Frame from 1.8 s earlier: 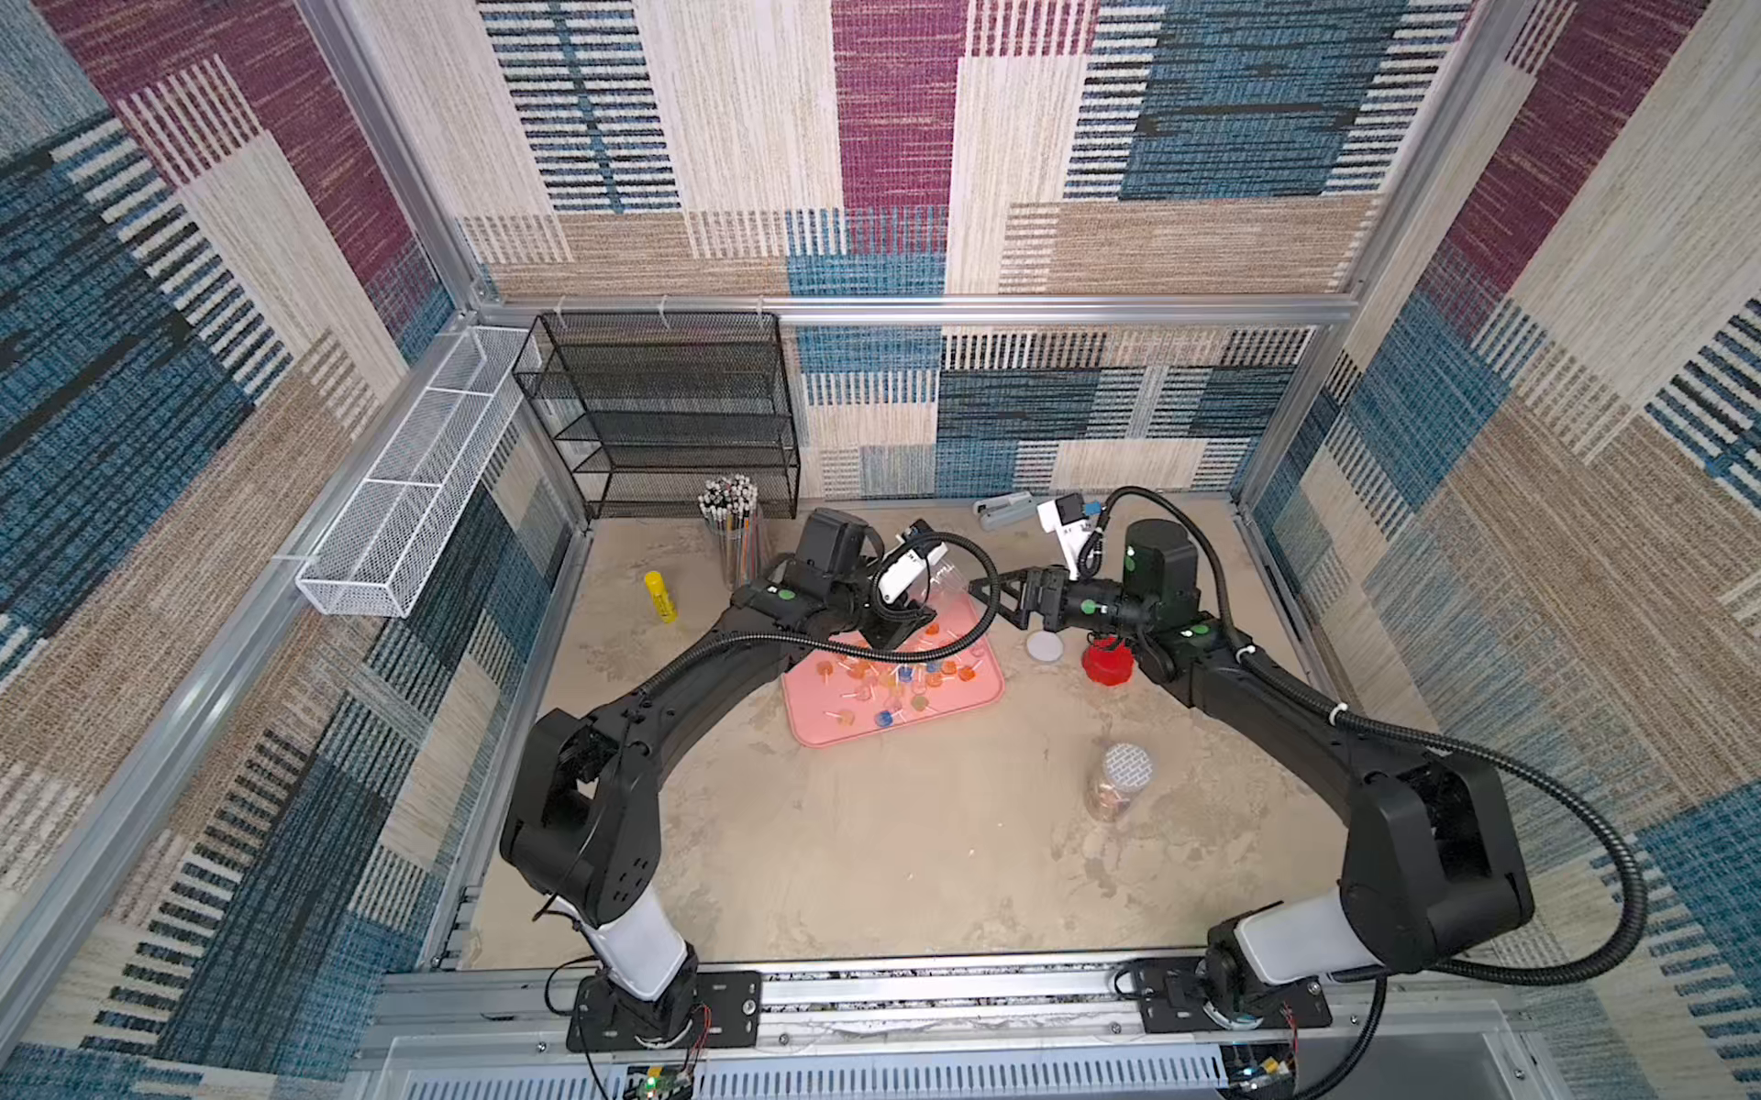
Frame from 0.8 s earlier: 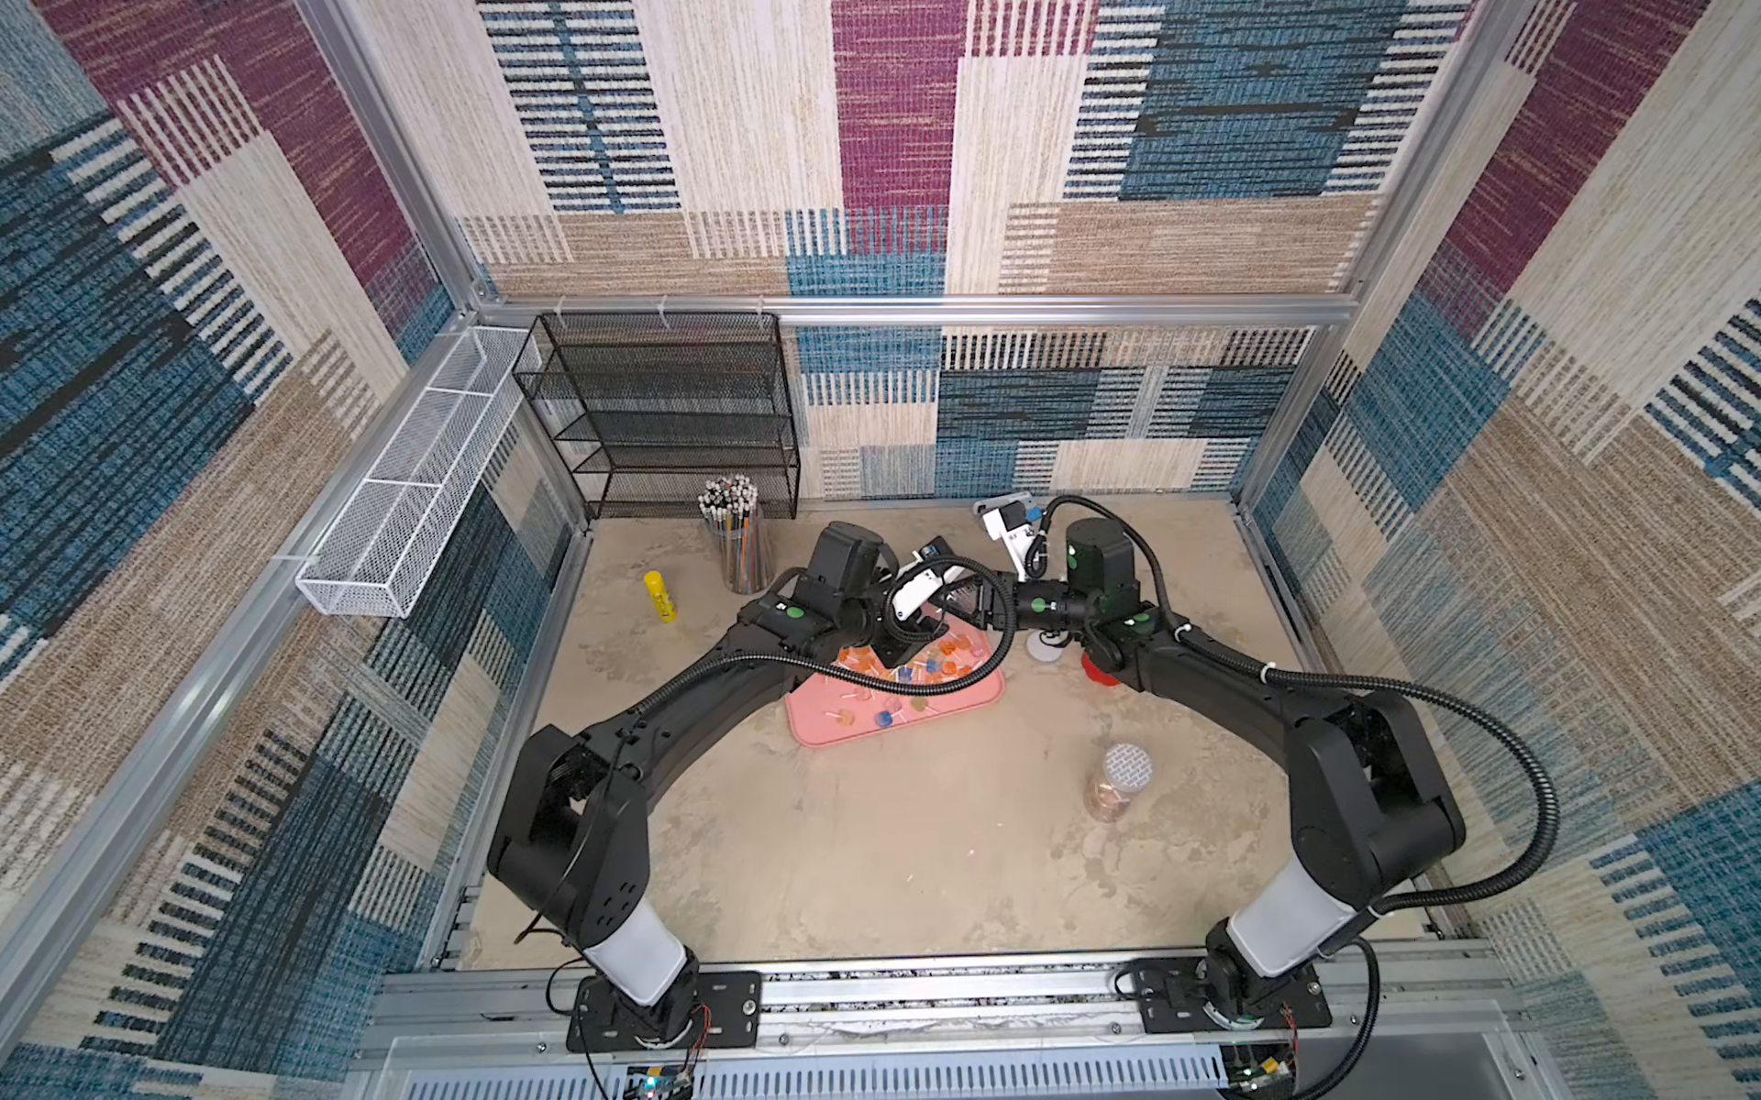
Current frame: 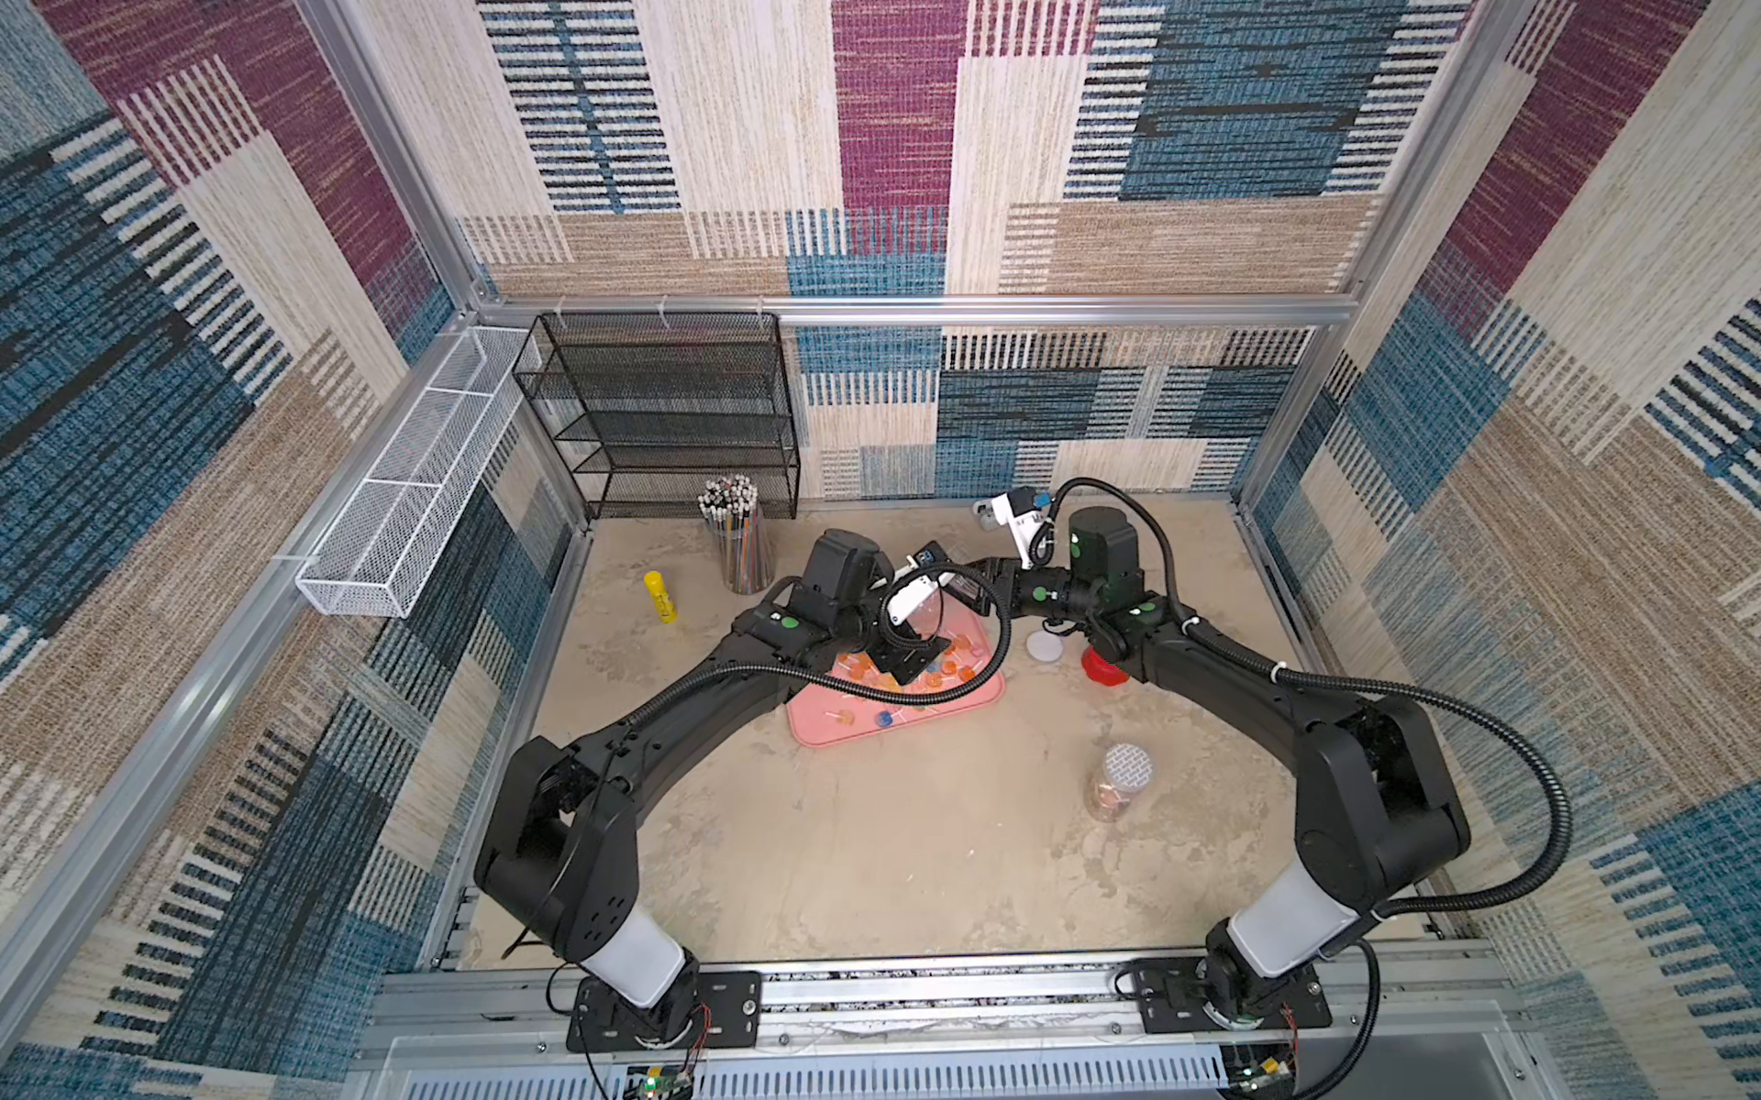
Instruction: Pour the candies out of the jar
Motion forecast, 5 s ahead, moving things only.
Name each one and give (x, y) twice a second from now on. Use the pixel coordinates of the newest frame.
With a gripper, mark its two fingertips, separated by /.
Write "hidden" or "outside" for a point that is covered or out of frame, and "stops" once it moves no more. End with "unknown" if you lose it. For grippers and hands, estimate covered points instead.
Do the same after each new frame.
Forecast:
empty clear jar: (963, 597) (999, 586) stops
clear candy jar: (1117, 784) (1117, 784) (1117, 784) (1117, 784) (1117, 784) (1117, 784) (1115, 782) (1104, 774) (1072, 739) (997, 629) (957, 582)
patterned gray jar lid: (1128, 764) (1128, 764) (1128, 764) (1128, 764) (1128, 764) (1128, 764) hidden hidden hidden hidden (974, 559)
colorful lollipop candies: (1109, 797) (1109, 797) (1109, 797) (1109, 797) (1109, 797) (1109, 797) (1107, 796) (1097, 788) (1065, 752) (989, 639) (948, 590)
robot's left gripper: (902, 586)/(946, 644) (806, 567)/(870, 587) (744, 580)/(816, 579) (742, 573)/(814, 570) (806, 594)/(871, 604) (891, 620)/(948, 642) (902, 615)/(958, 638) (900, 617)/(956, 639) (884, 614)/(943, 634) (844, 585)/(907, 611) (890, 569)/(934, 615)
robot's right gripper: (938, 577)/(959, 576) (983, 558)/(1020, 556) (996, 575)/(1035, 572) (985, 574)/(1044, 571) (1007, 589)/(1071, 587) (1069, 706)/(1138, 722) (1096, 733)/(1157, 754) (1093, 752)/(1144, 769) (1060, 708)/(1101, 716) (984, 587)/(1017, 588) (946, 560)/(970, 557)

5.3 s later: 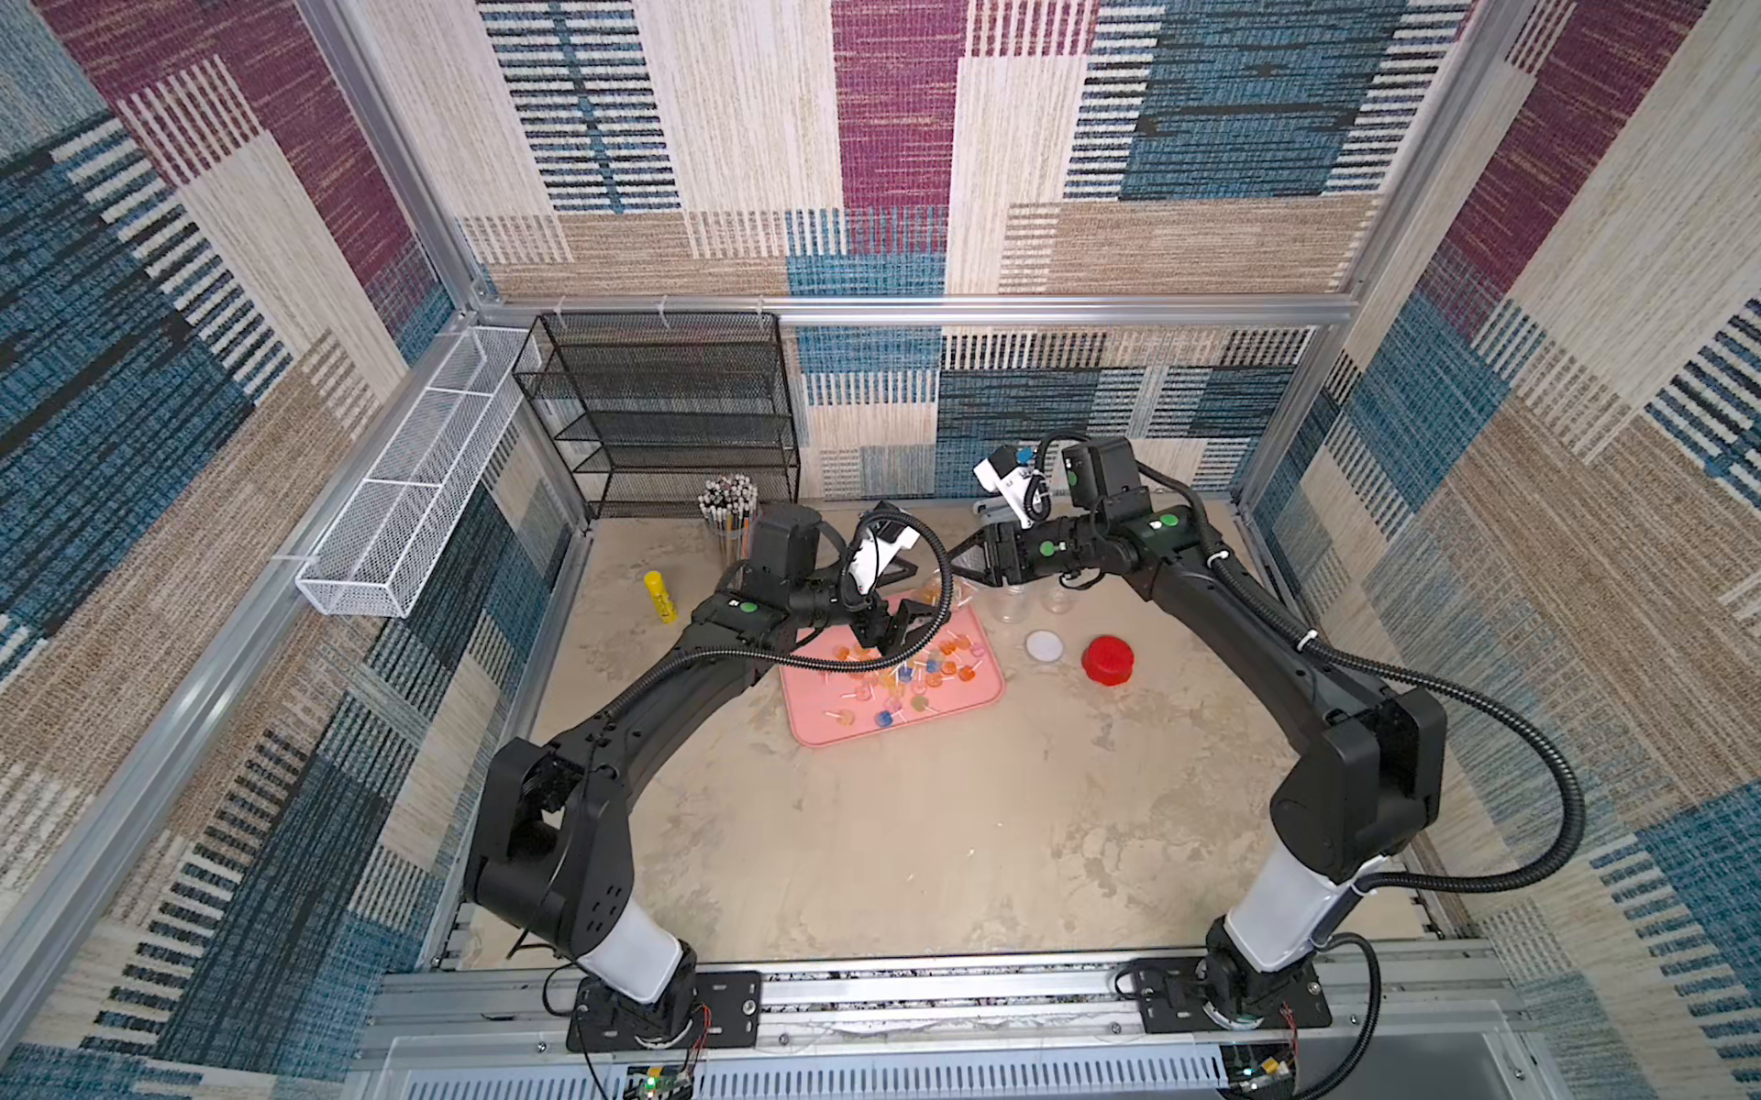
robot's right gripper: (942, 563)/(962, 560) (939, 571)/(957, 568) (938, 569)/(954, 567) (936, 563)/(952, 561) (936, 562)/(951, 560) (954, 536)/(983, 540) (943, 542)/(976, 552) (936, 548)/(963, 557) (937, 548)/(959, 554) (956, 552)/(966, 540) (961, 535)/(979, 518)

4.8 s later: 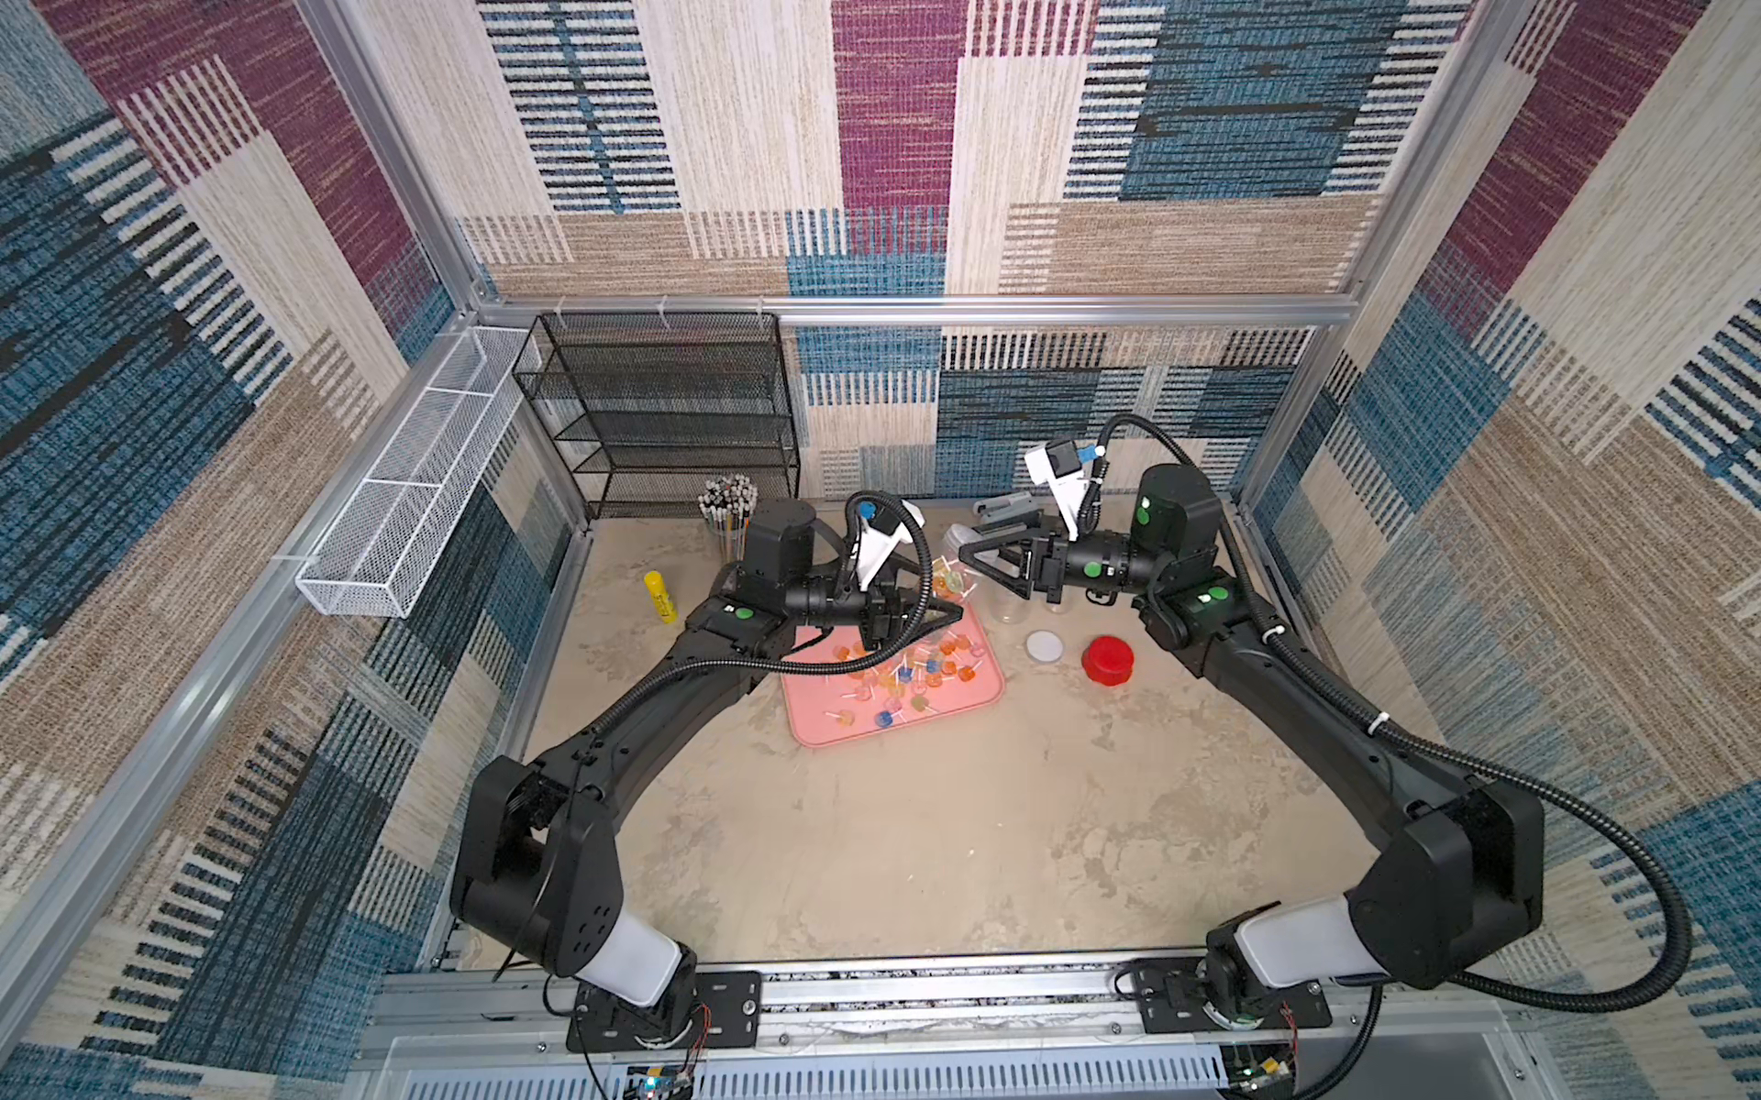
robot's right gripper: (960, 553)/(968, 538) (950, 530)/(981, 527) (948, 527)/(977, 531) (942, 528)/(972, 533) (942, 530)/(967, 535) (948, 532)/(969, 530) (968, 555)/(978, 536) (987, 504)/(1017, 502) (950, 528)/(983, 538) (949, 530)/(967, 536) (959, 543)/(968, 529)

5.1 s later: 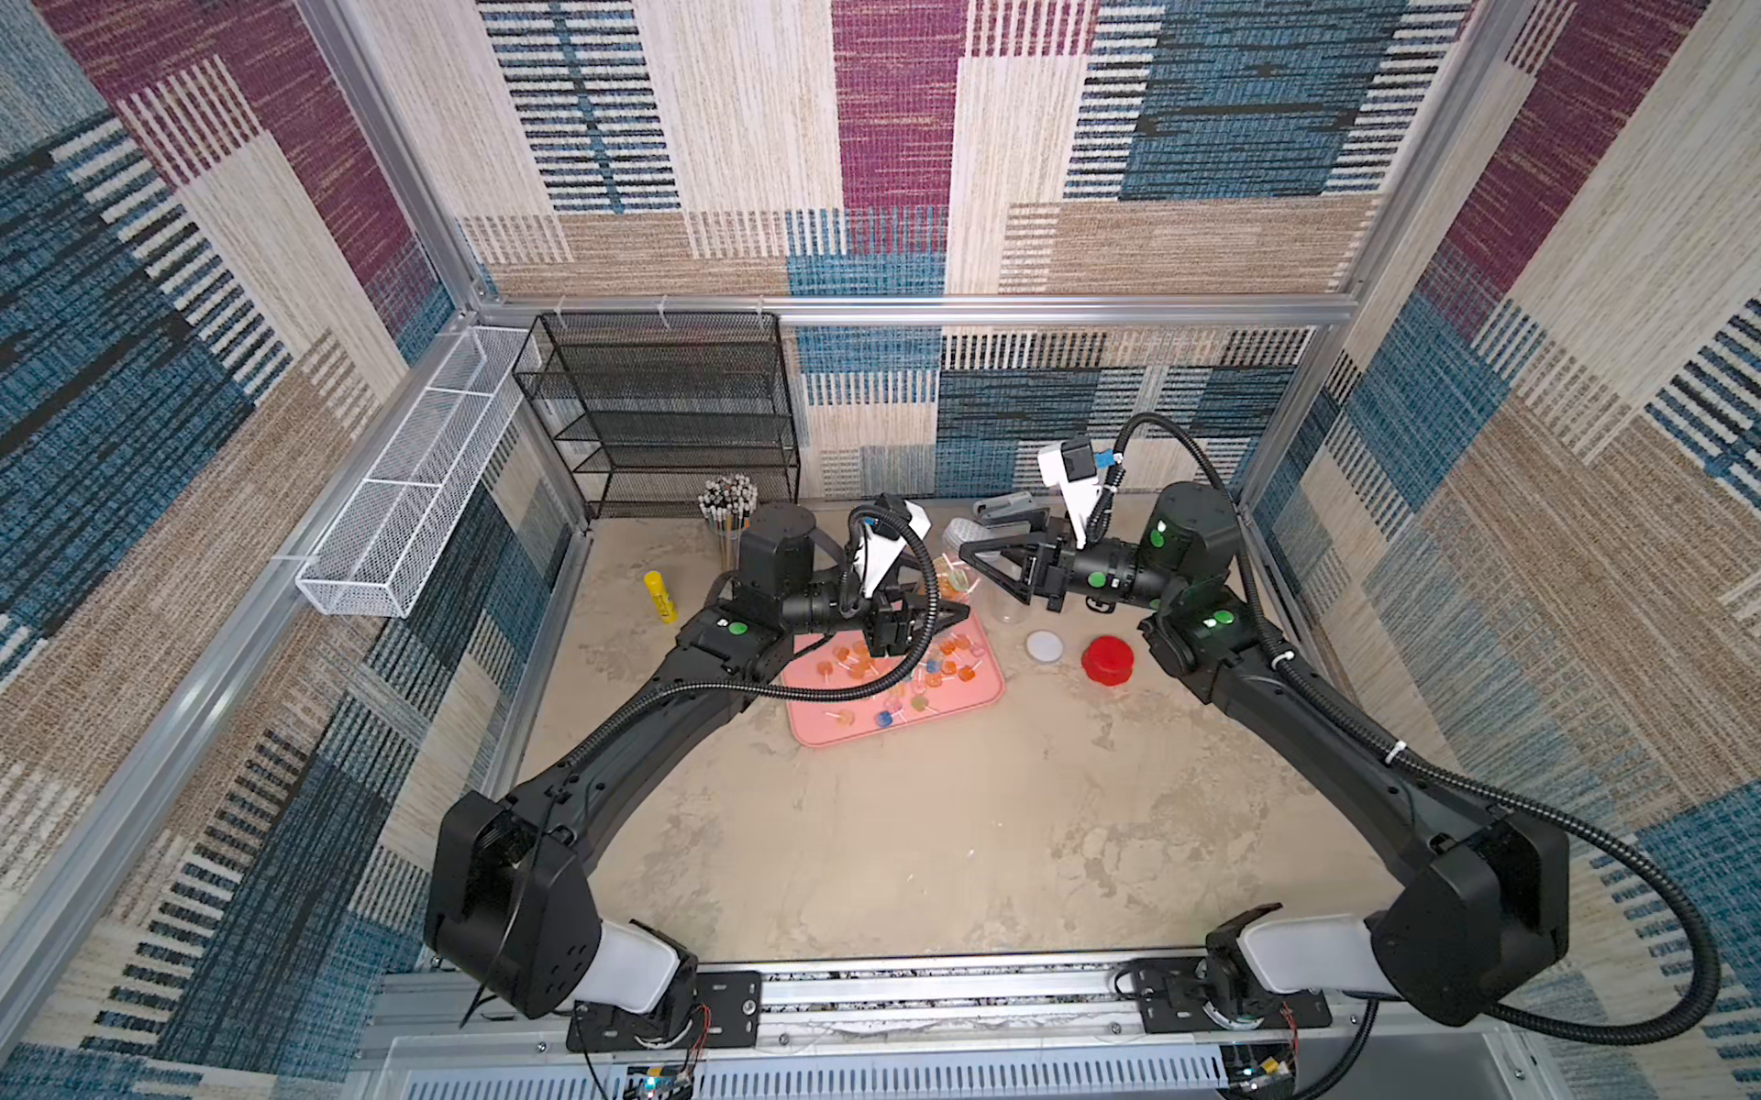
robot's right gripper: (960, 550)/(968, 532) (961, 550)/(976, 520) (949, 504)/(981, 499) (936, 509)/(972, 508) (935, 512)/(971, 513) (940, 519)/(964, 518) (954, 553)/(962, 532) (962, 538)/(984, 509) (946, 515)/(983, 509) (944, 523)/(967, 523) (945, 553)/(956, 531)

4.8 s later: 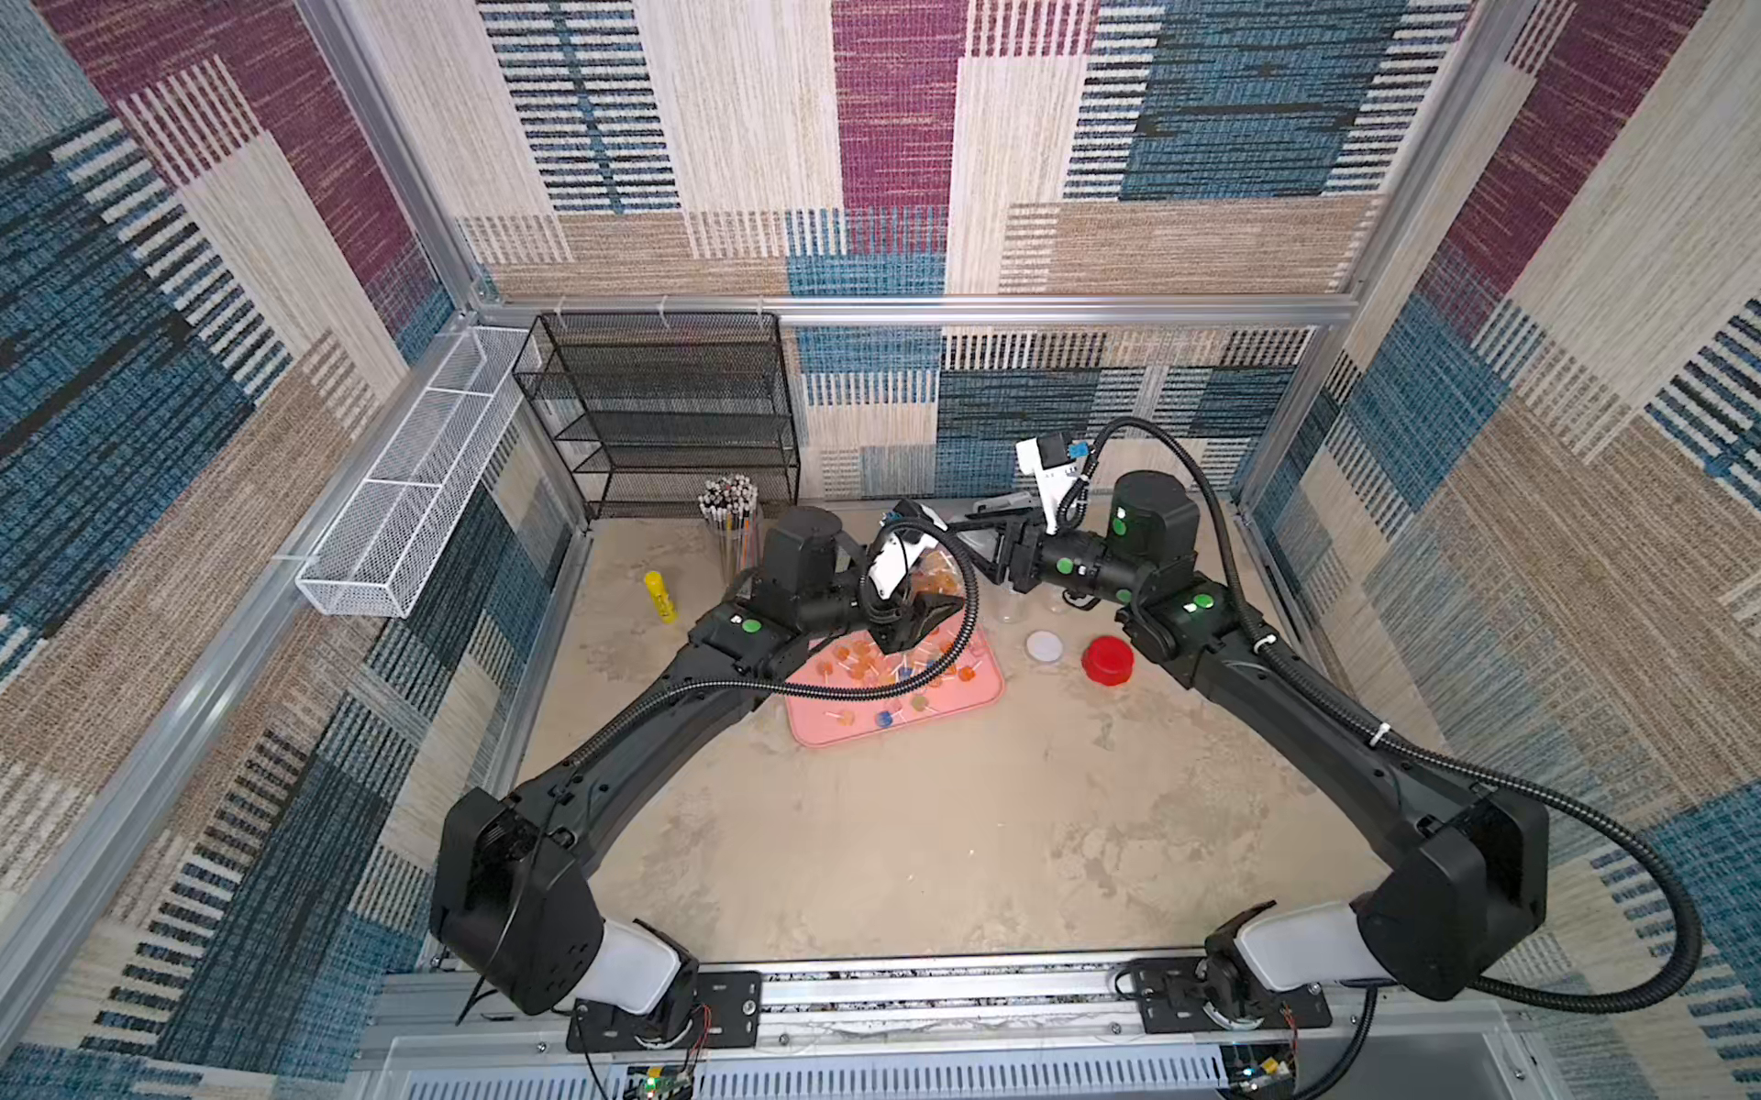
clear candy jar: (941, 572) (960, 588) (956, 582) (944, 572) (944, 569) (953, 577) (962, 586) (965, 592) (954, 602) (912, 617) (903, 621)
patterned gray jar lid: (952, 536) (969, 550) (964, 543) (955, 536) (955, 533) (964, 538) (976, 544) (983, 545) (998, 547) (1049, 644) (1067, 722)
colorful lollipop candies: (938, 583) (955, 602) (951, 595) (941, 583) (938, 580) (946, 589) (954, 600) (957, 606) (946, 615) (907, 630) (900, 635)
robot's left gripper: (936, 570)/(962, 603) (966, 597)/(976, 634) (952, 584)/(969, 618) (938, 574)/(963, 604) (938, 573)/(964, 603) (940, 575)/(964, 606) (960, 595)/(970, 629) (963, 598)/(971, 632) (950, 601)/(964, 634) (892, 632)/(922, 651) (881, 636)/(913, 653)
robot's right gripper: (944, 531)/(963, 523) (948, 564)/(955, 538) (967, 529)/(997, 500) (953, 525)/(987, 513) (943, 530)/(975, 522) (951, 534)/(972, 524) (973, 558)/(980, 534) (980, 550)/(988, 525) (987, 543)/(1001, 523) (1035, 643)/(1062, 640) (1055, 710)/(1082, 715)

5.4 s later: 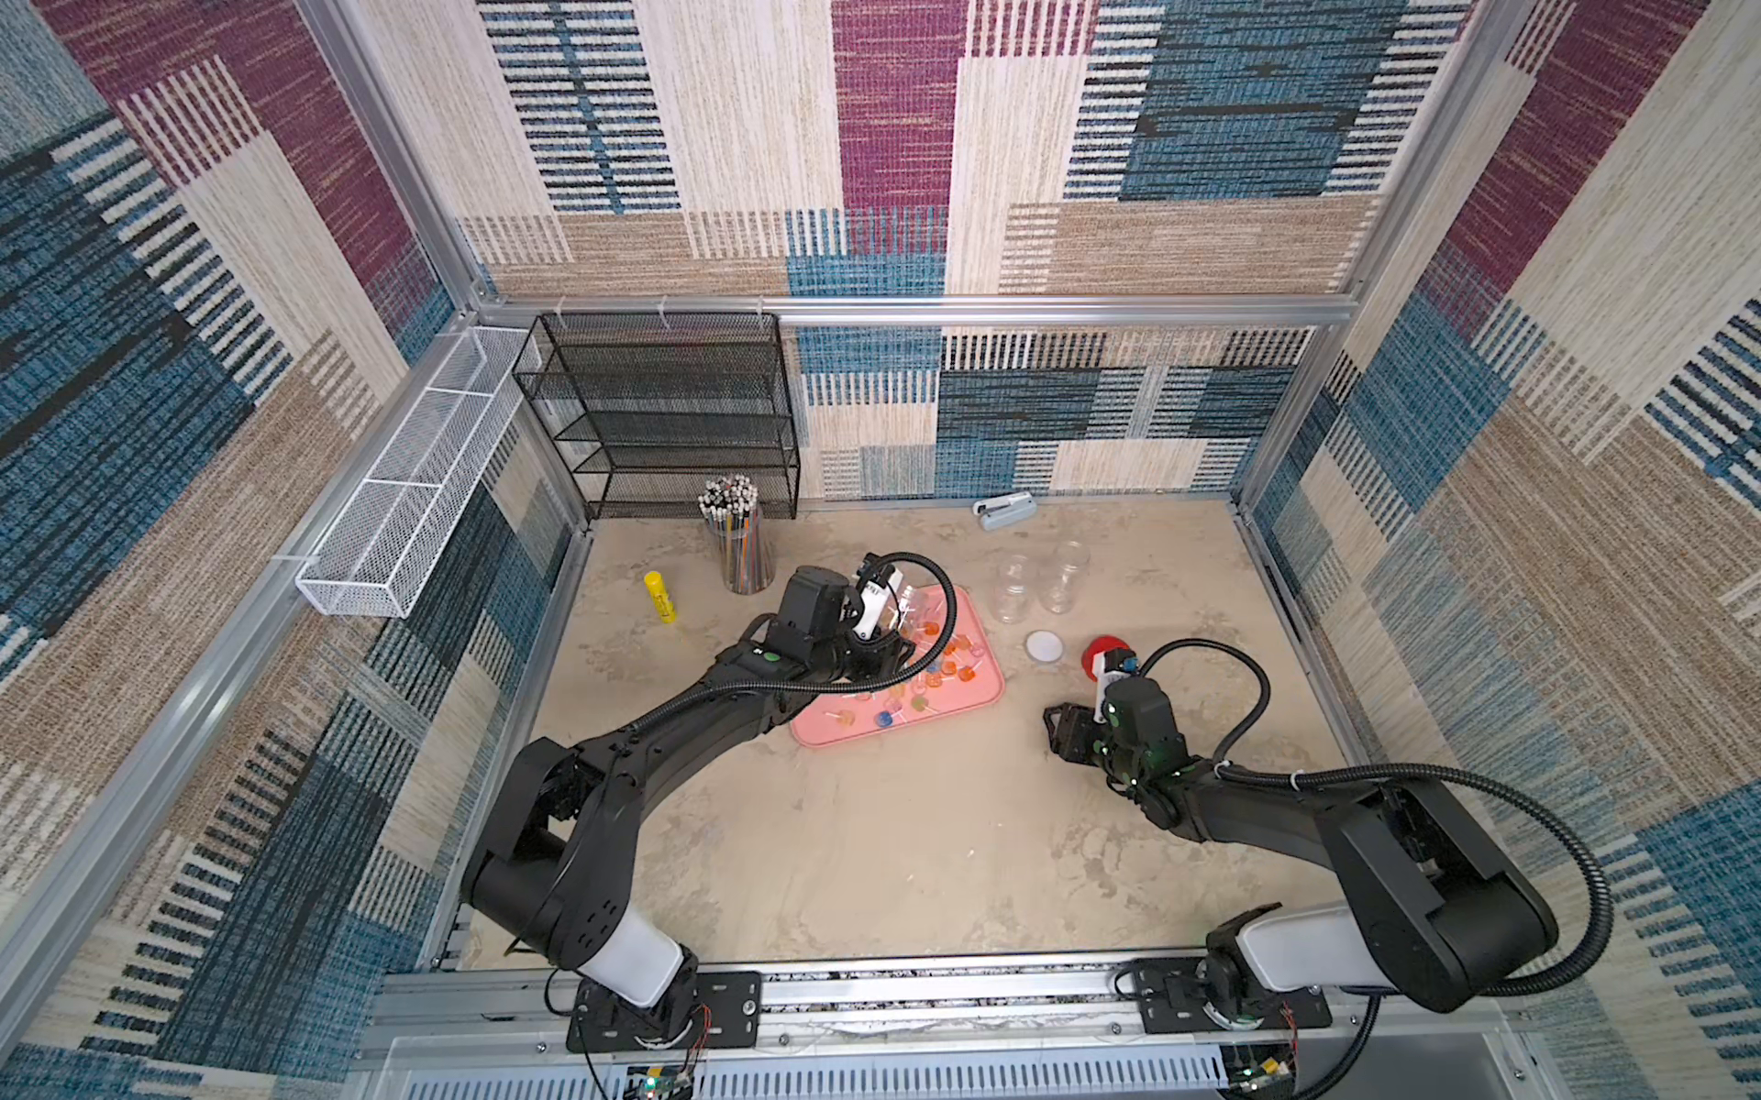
clear candy jar: (903, 616) (903, 602) (925, 605) (908, 624) (886, 657) (875, 682) (872, 685) (868, 685) (864, 685) (870, 661) (916, 599)
colorful lollipop candies: (900, 630) (900, 616) (916, 613) hidden hidden (878, 693) (878, 696) (872, 697) stops
robot's left gripper: (881, 632)/(913, 648) (885, 619)/(916, 637) (888, 636)/(913, 662) (861, 648)/(877, 680) (831, 634)/(831, 672) (810, 631)/(802, 671) (811, 631)/(801, 669) (804, 619)/(794, 657) (804, 618)/(792, 657) (821, 606)/(818, 646) (885, 571)/(906, 606)
robot's right gripper: (1046, 714)/(1079, 721) (1043, 636)/(1102, 649) (1088, 597)/(1147, 617) (1105, 596)/(1164, 618) (1104, 597)/(1164, 619) (1097, 599)/(1155, 621) (1096, 595)/(1153, 616) (1098, 592)/(1154, 614) (1097, 592)/(1153, 614) (1092, 585)/(1148, 604) (1055, 570)/(1098, 567)

